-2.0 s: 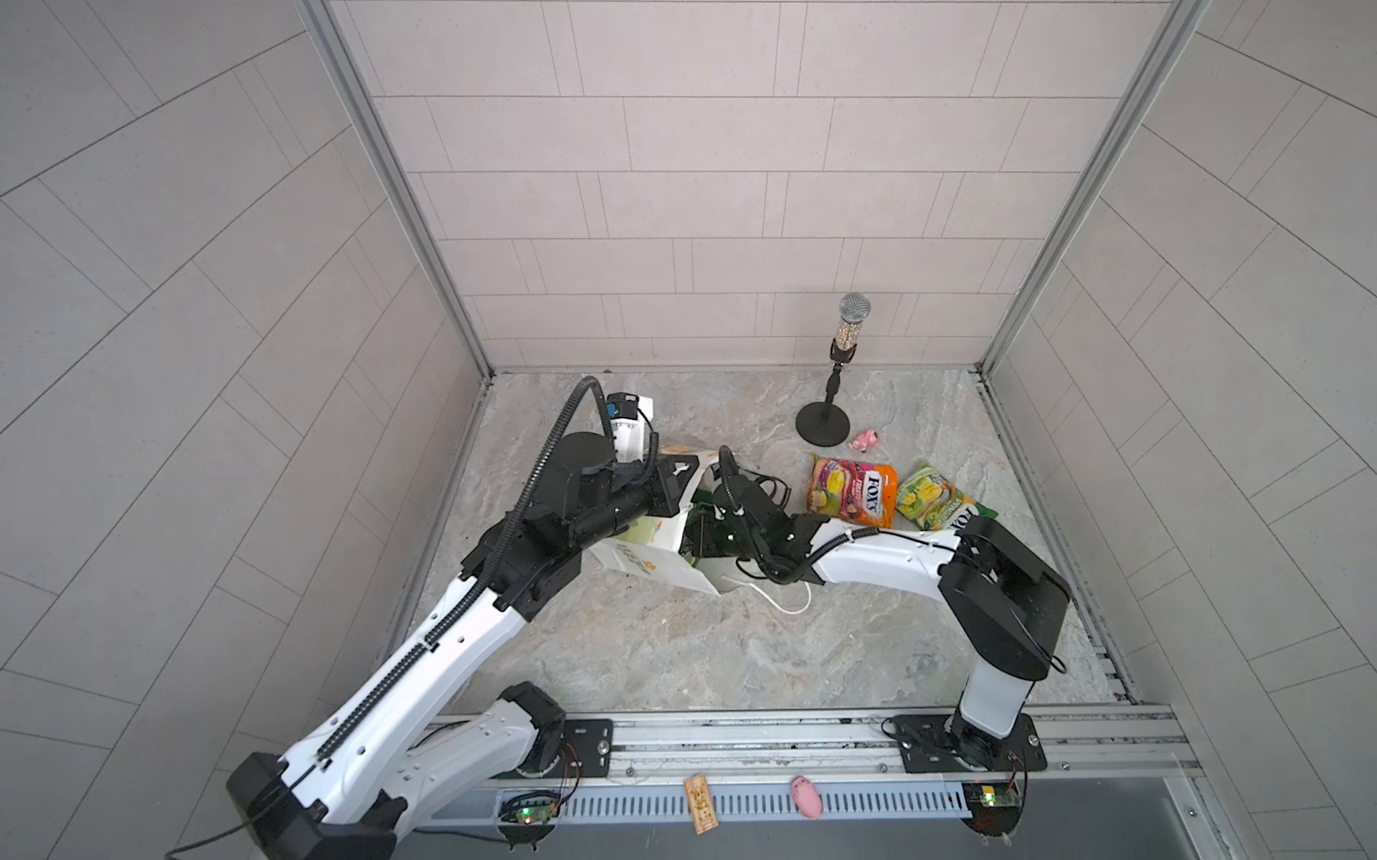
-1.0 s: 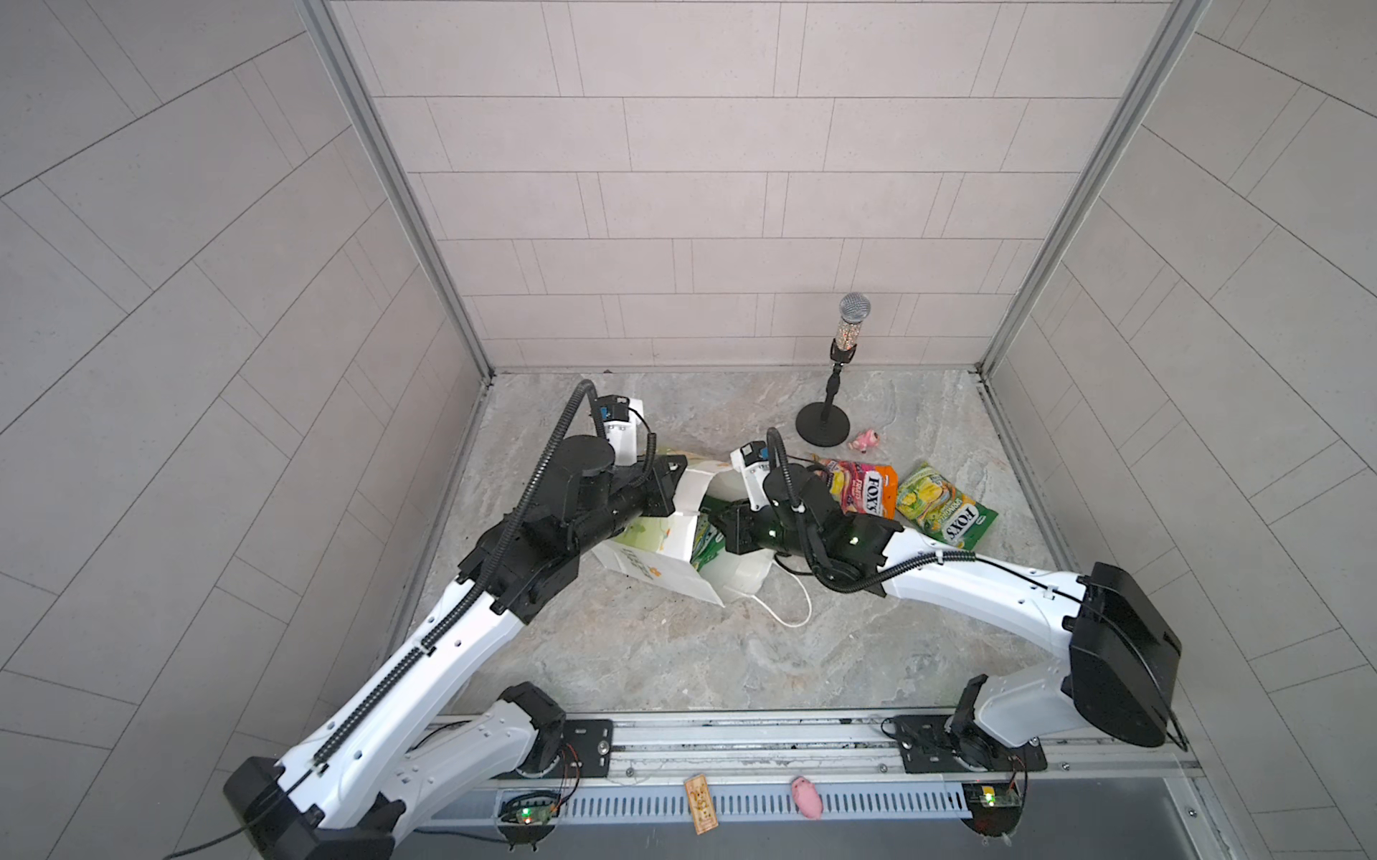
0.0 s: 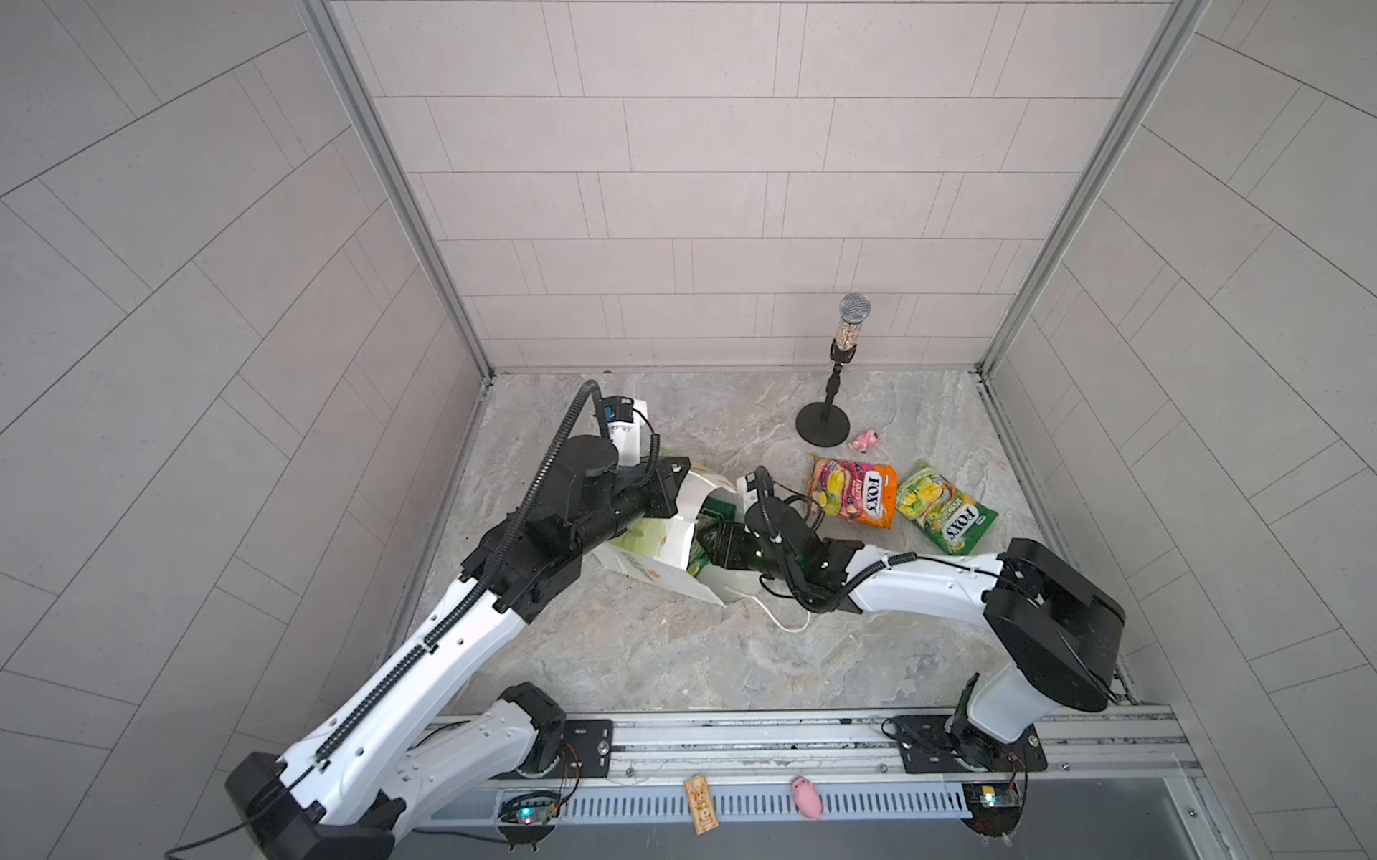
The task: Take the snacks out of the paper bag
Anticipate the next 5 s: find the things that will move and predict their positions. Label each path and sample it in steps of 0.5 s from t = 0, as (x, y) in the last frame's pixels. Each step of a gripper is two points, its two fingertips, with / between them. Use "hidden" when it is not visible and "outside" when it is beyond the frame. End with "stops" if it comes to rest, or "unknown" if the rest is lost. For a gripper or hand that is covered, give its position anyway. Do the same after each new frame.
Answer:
green Fox's candy packet: (708, 533) (708, 533) (708, 533) (706, 533) (702, 533) (705, 542) (729, 543) (800, 527) (869, 525) (925, 538) (943, 539)
right gripper: (695, 548)/(701, 522) (701, 567)/(712, 547) (692, 569)/(704, 547) (683, 557)/(691, 534) (682, 541)/(685, 529) (699, 533)/(701, 524) (736, 527)/(738, 519) (811, 517)/(813, 510) (875, 519)/(877, 512) (913, 536)/(916, 527) (918, 548)/(922, 539)

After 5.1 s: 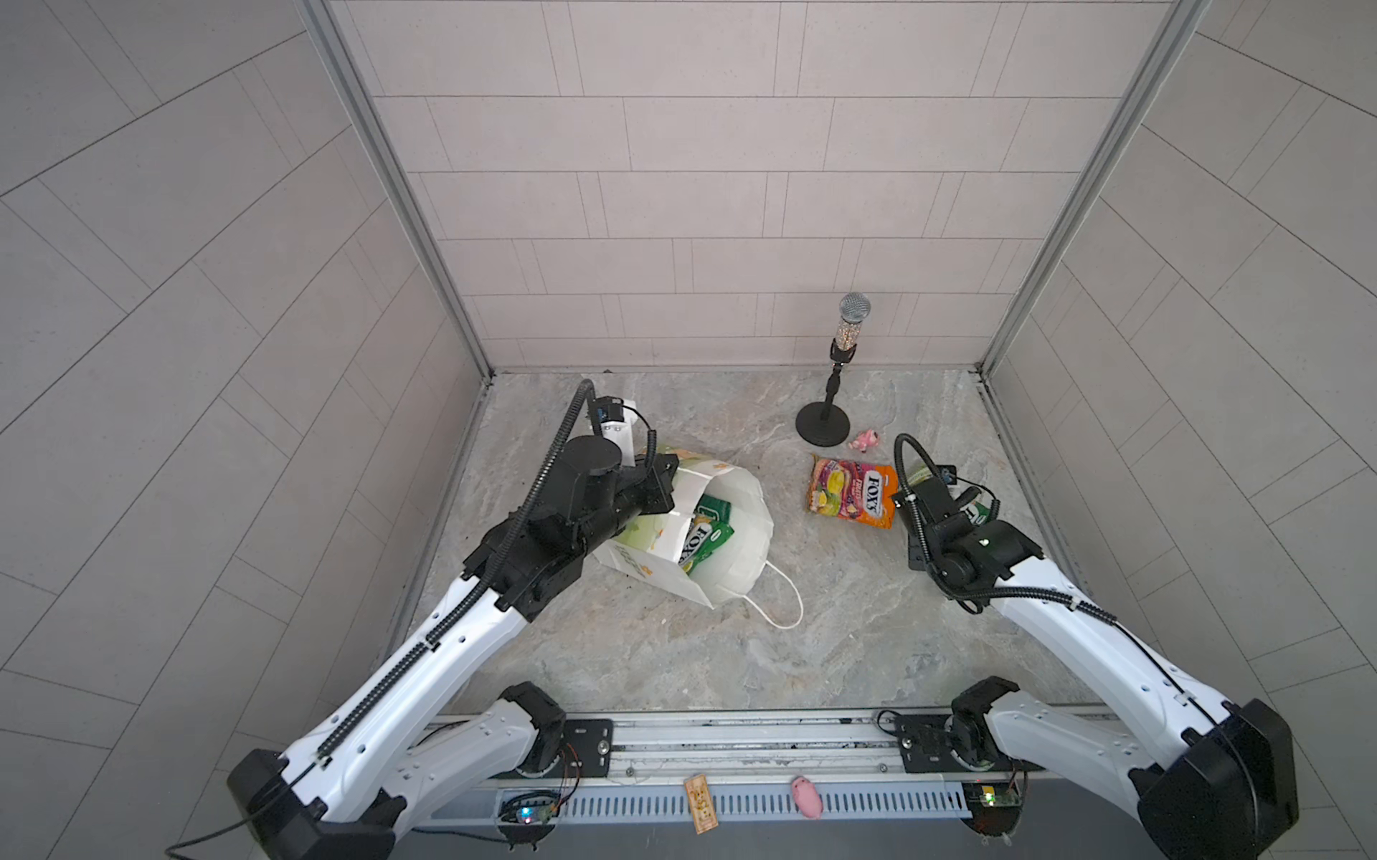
green Fox's candy packet: (947, 540) (942, 572) (937, 586) stops
right gripper: (919, 550)/(923, 542) (898, 567)/(904, 559) (878, 574)/(878, 558) (851, 567)/(837, 539) (790, 580)/(770, 557) (729, 598)/(714, 580) (701, 576)/(695, 557) (693, 565)/(688, 540) (686, 558)/(687, 534) (686, 547)/(688, 535) (690, 540)/(692, 532)

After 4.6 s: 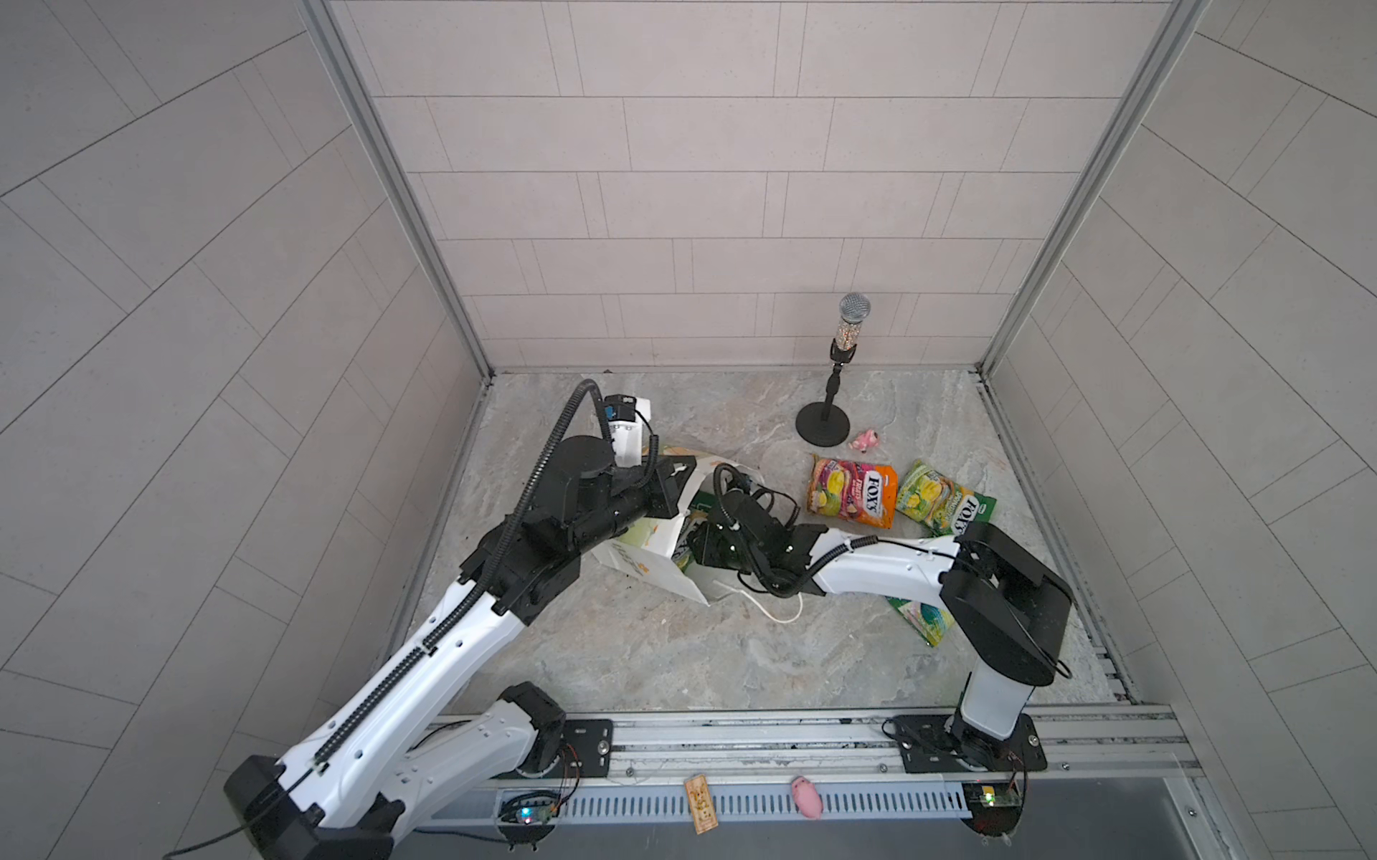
yellow-green Fox's candy packet: (691, 533) (691, 534) (693, 536) (711, 536) (744, 529) (805, 545) (876, 601) stops
right gripper: (686, 544)/(688, 535) (691, 539)/(693, 531) (698, 534)/(700, 526) (718, 527)/(720, 519) (749, 519)/(751, 511) (809, 511)/(811, 504) (879, 508)/(876, 499) (875, 544)/(870, 529) (894, 575)/(889, 556) (902, 594)/(900, 577) (893, 597)/(891, 582)

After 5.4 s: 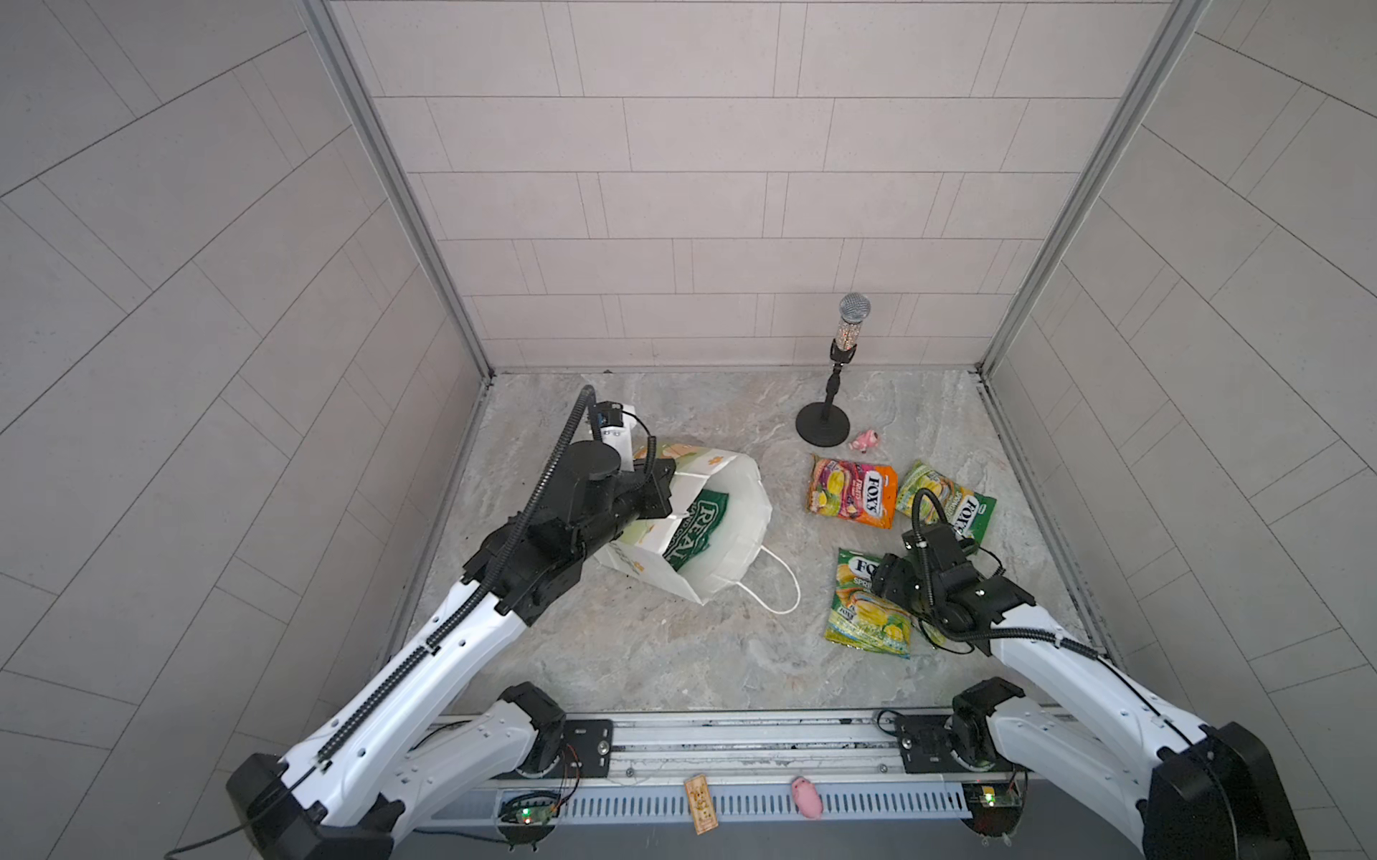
dark green REAL crisps bag: (691, 525) (691, 525) (691, 525) (691, 525) (691, 525) (691, 525) (690, 525) (688, 527) (698, 530) (707, 523) (706, 488)
left gripper: (673, 458)/(676, 467) (673, 458)/(676, 467) (680, 460)/(682, 468) (691, 458)/(693, 466) (696, 456)/(698, 464) (701, 456)/(704, 464) (705, 456)/(707, 464) (696, 457)/(698, 465) (666, 462)/(668, 471) (645, 464)/(648, 472) (633, 468)/(635, 477)
right gripper: (874, 587)/(876, 570) (848, 570)/(843, 553) (823, 564)/(806, 535) (738, 595)/(719, 571) (705, 581)/(694, 561) (691, 564)/(687, 540) (679, 548)/(681, 524) (678, 537)/(680, 526) (690, 524)/(692, 514) (701, 504)/(703, 497) (700, 460)/(703, 451)

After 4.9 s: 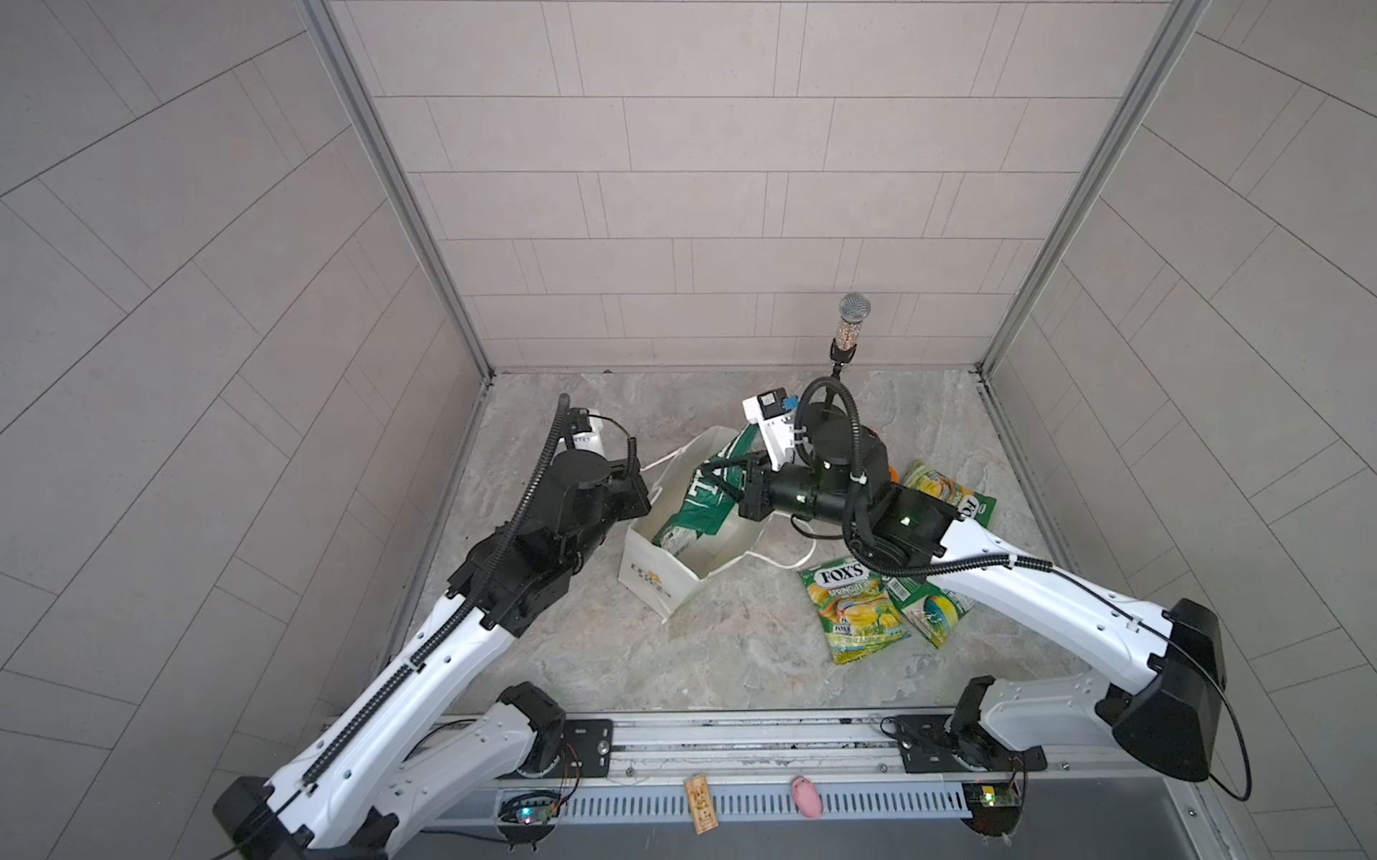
white paper bag: (693, 527) (686, 527) (677, 523) (662, 517) (660, 514) (650, 510) (648, 501) stops
dark green REAL crisps bag: (706, 499) (708, 445) (725, 365) (788, 348) (801, 415) (766, 430) (750, 451) (750, 478) (749, 505) (751, 534) (755, 552)
left gripper: (637, 469)/(639, 477) (619, 467)/(621, 476) (603, 456)/(605, 465) (580, 448)/(582, 457) (574, 444)/(577, 452) (568, 429)/(570, 438) (562, 419)/(565, 427) stops
right gripper: (699, 473)/(701, 464) (703, 407)/(707, 398) (721, 321)/(725, 313) (777, 317)/(781, 308) (793, 382)/(797, 374) (765, 408)/(769, 399) (752, 430)/(756, 421) (749, 470)/(753, 462) (738, 512)/(742, 503) (734, 553)/(738, 545) (730, 577)/(734, 569)

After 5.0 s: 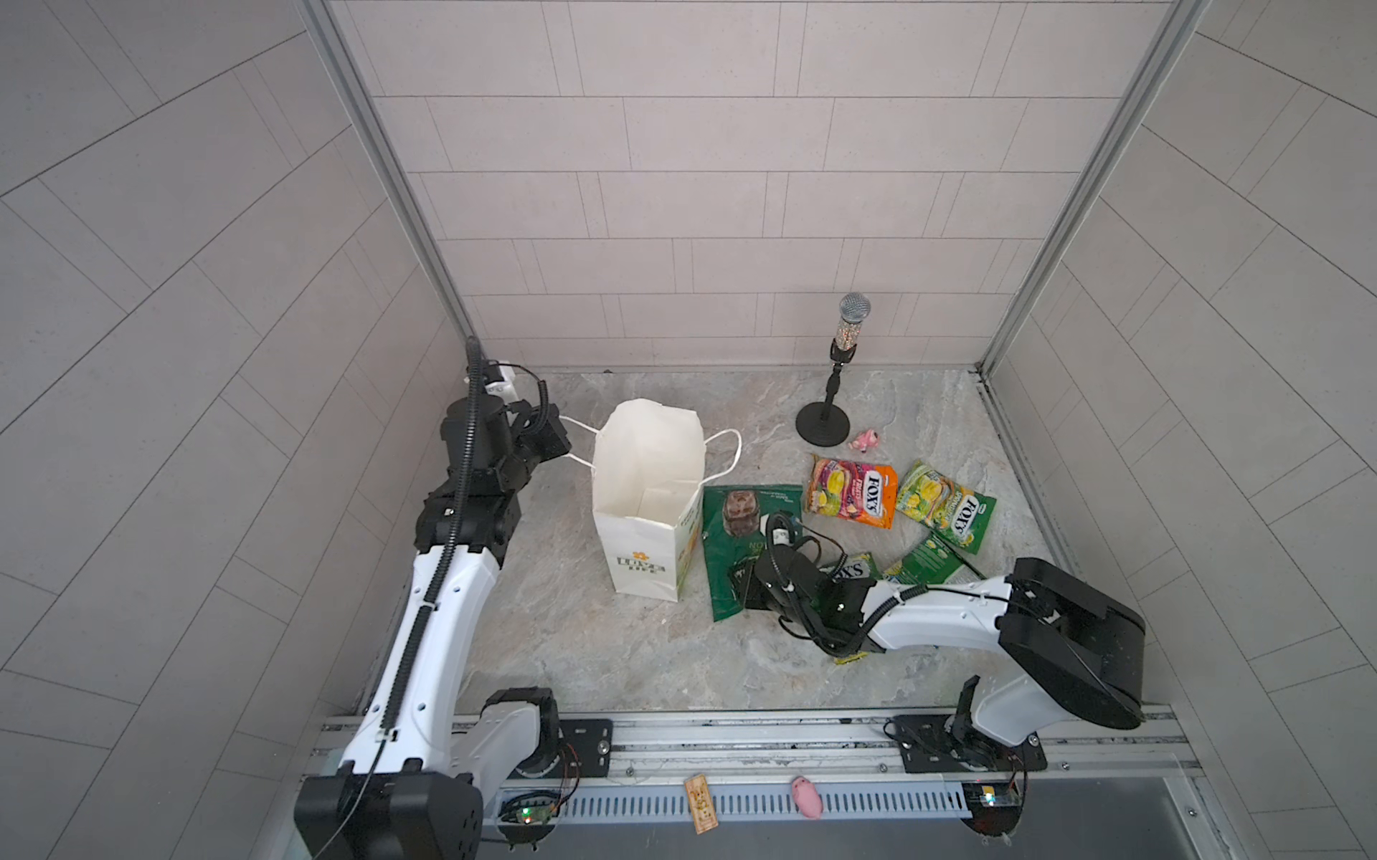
left gripper: (559, 417)/(562, 426) (559, 417)/(562, 426) (565, 404)/(573, 433) (562, 368)/(574, 408) (524, 412)/(540, 435) (495, 452)/(521, 465) (514, 482)/(547, 512) (548, 487)/(573, 526) (574, 484)/(595, 526) stops
right gripper: (729, 578)/(734, 570) (734, 600)/(734, 580) (808, 609)/(802, 577) (876, 580)/(874, 544) (917, 548)/(921, 510) (950, 524)/(959, 486) (951, 526)/(961, 491) (938, 526)/(949, 494) (921, 522)/(934, 492) (903, 520)/(916, 492) (891, 518)/(904, 490)

